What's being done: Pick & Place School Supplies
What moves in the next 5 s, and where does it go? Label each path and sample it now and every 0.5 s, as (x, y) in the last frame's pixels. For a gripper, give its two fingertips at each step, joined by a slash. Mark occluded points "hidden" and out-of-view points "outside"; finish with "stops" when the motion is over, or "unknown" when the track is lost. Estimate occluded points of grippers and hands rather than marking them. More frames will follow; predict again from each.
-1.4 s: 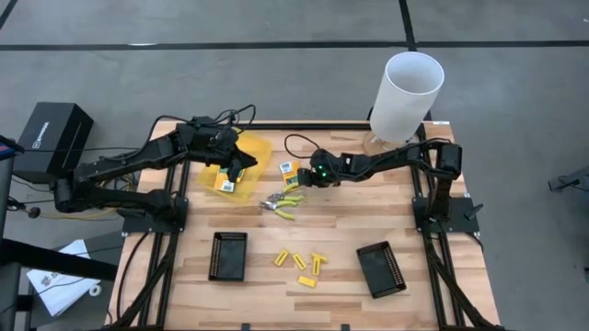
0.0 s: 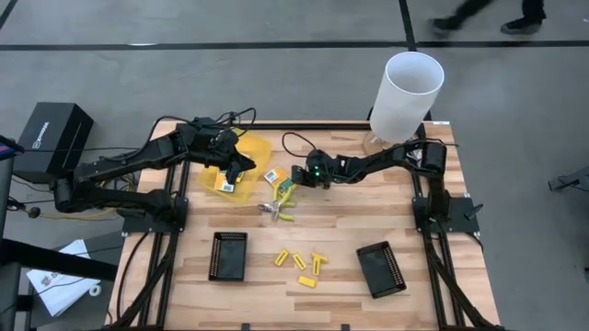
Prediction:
yellow packet with green label: (279, 179) (279, 180) (280, 180) (279, 180) (277, 179) (280, 173) (286, 155) (282, 149) (274, 153) (270, 154) (269, 155)
robot's left gripper: (254, 163)/(256, 166) (254, 164)/(255, 166) (254, 165)/(255, 167) (254, 166)/(255, 168) (253, 167)/(254, 170) (253, 167)/(254, 170) (252, 162)/(253, 164) (256, 148)/(255, 152) (255, 144)/(250, 145) (255, 137)/(250, 137) (258, 138)/(252, 139)
robot's right gripper: (293, 182)/(295, 183) (293, 190)/(297, 191) (291, 193)/(297, 194) (291, 192)/(295, 193) (293, 187)/(294, 187) (289, 176)/(289, 176) (295, 157)/(295, 157) (299, 155)/(299, 155) (292, 161)/(292, 161) (291, 157)/(291, 157) (287, 159)/(287, 159)

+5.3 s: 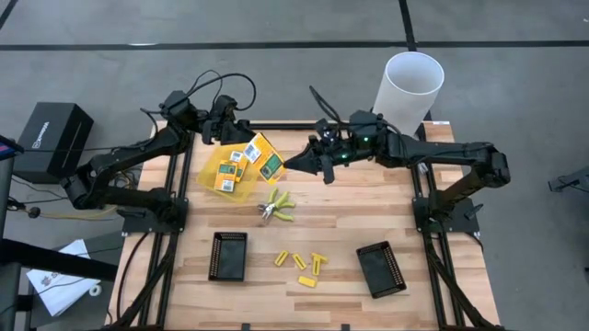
yellow packet with green label: (264, 158) (265, 155) (265, 151) (265, 151) (265, 151) (264, 152) (263, 154) (261, 154) (254, 155) (245, 150) (236, 150)
robot's left gripper: (261, 140)/(255, 141) (257, 132)/(250, 133) (256, 129)/(249, 130) (257, 136)/(249, 137) (259, 143)/(251, 144) (262, 144)/(261, 144) (261, 144)/(260, 144) (258, 148)/(257, 148) (245, 147)/(245, 147) (238, 148)/(239, 148) (229, 148)/(230, 149)
robot's right gripper: (283, 162)/(283, 162) (284, 158)/(284, 158) (284, 155)/(284, 155) (284, 155)/(284, 155) (284, 155)/(284, 155) (284, 156)/(284, 156) (286, 150)/(285, 146) (288, 130)/(289, 124) (289, 125)/(289, 121) stops

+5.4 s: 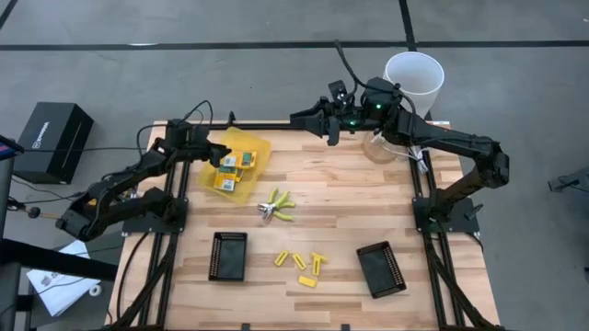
green-handled pliers: (277, 210) (277, 210) (277, 210) (277, 210) (277, 210) (277, 210) (277, 210) (277, 210) (278, 205) (279, 200) (280, 197)
robot's left gripper: (227, 147)/(232, 150) (236, 151)/(235, 153) (251, 193)/(248, 196) (279, 197)/(281, 203) (282, 200)/(285, 207) (280, 190)/(284, 196) (279, 197)/(282, 203) (280, 194)/(283, 200) (279, 202)/(282, 208) (283, 199)/(284, 200) (283, 193)/(284, 195)
robot's right gripper: (291, 120)/(290, 116) (289, 135)/(288, 131) (287, 167)/(287, 161) (289, 175)/(288, 169) stops

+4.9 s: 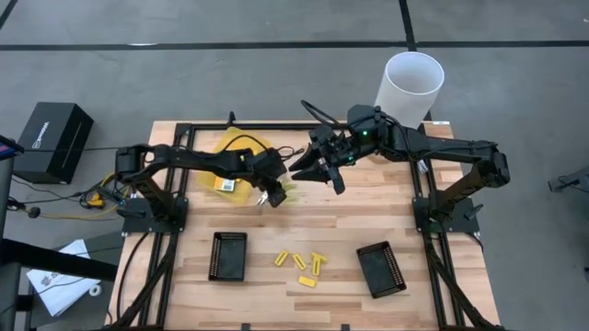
green-handled pliers: (275, 191) (275, 197) stops
green-handled pliers: (280, 196) (282, 204) (283, 211) stops
robot's left gripper: (283, 191)/(284, 192) (283, 202)/(286, 207) (286, 201)/(288, 205) (286, 203)/(288, 207) (284, 204)/(285, 210) (282, 206)/(283, 209) (282, 208)/(282, 208) (284, 200)/(284, 200) (281, 190)/(281, 190) (274, 193)/(277, 198) (274, 188)/(277, 193)

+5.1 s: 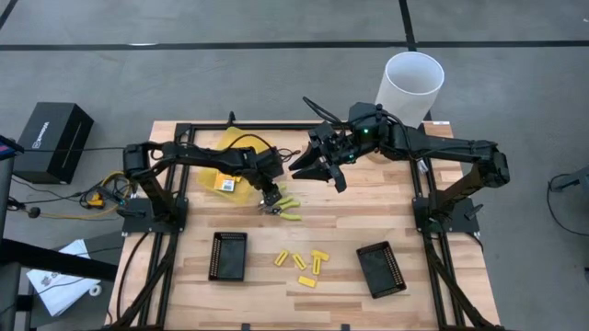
yellow packet with green label: (241, 157) (241, 157) (243, 156) (244, 155) (248, 156) (251, 158) stops
green-handled pliers: (274, 200) (274, 200) (275, 199) (275, 199) (277, 197) (279, 194) (261, 192) (236, 202) (225, 226) (221, 245) (223, 258)
robot's left gripper: (274, 188)/(277, 193) (275, 186)/(278, 191) (279, 190)/(281, 194) (277, 194)/(279, 198) (279, 195)/(279, 196) (286, 192)/(287, 193) (282, 172)/(283, 174) (250, 198)/(250, 200) (230, 229)/(229, 230) (223, 247)/(221, 249) (225, 261)/(223, 262)
robot's right gripper: (292, 176)/(289, 169) (292, 177)/(289, 170) (292, 177)/(289, 170) (292, 176)/(289, 169) (292, 176)/(289, 170) (292, 176)/(289, 169) (292, 175)/(288, 168) (293, 177)/(289, 170) (286, 157)/(285, 150) (285, 150)/(284, 144) (284, 150)/(284, 144)

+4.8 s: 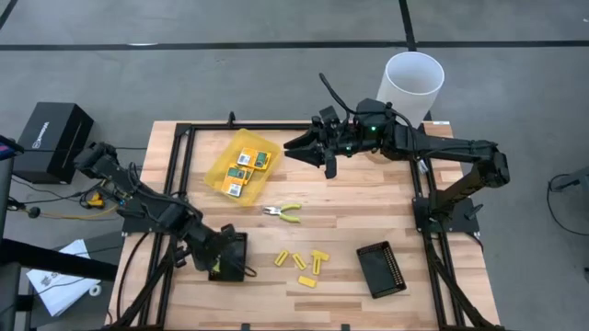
green-handled pliers: (221, 255) (226, 262) stops
robot's left gripper: (218, 257)/(216, 258) (230, 266)/(228, 267) (238, 267)/(236, 267) (237, 262)/(235, 263) (238, 265)/(231, 268) (243, 259)/(235, 263) (270, 214)/(268, 222) (288, 202)/(287, 209) (292, 199)/(292, 205) (294, 200)/(294, 206) (292, 205)/(292, 210)
robot's right gripper: (285, 151)/(284, 145) (284, 150)/(284, 144) (284, 153)/(284, 147) (284, 156)/(283, 150) (284, 156)/(283, 150) (284, 156)/(283, 150) (284, 151)/(283, 144) (294, 138)/(292, 130) (297, 144)/(295, 135) stops

